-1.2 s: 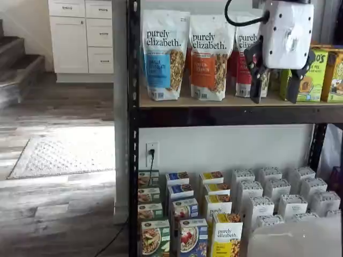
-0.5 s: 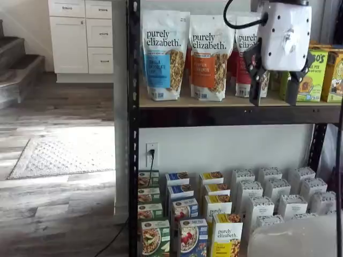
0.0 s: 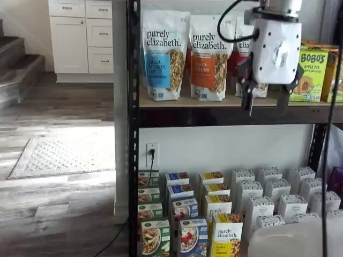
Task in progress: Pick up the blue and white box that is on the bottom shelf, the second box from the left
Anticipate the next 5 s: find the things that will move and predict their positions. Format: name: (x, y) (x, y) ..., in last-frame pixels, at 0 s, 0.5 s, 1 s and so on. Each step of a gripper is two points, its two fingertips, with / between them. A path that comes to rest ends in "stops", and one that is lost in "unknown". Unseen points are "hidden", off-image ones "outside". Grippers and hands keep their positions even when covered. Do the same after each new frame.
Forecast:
white gripper with black fingers: (249, 115)/(282, 115) (239, 131)/(272, 131) (227, 150)/(259, 150) (217, 169)/(248, 169) (211, 183)/(241, 182) (207, 191)/(236, 190) (200, 197)/(228, 196) (193, 204)/(220, 202) (188, 210)/(213, 208) (188, 214)/(213, 211) (189, 217)/(213, 215)

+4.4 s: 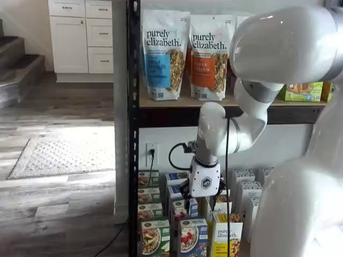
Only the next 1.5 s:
white gripper with black fingers: (188, 213)/(213, 210) (189, 217)/(213, 214) (189, 220)/(213, 217) (190, 223)/(213, 220)

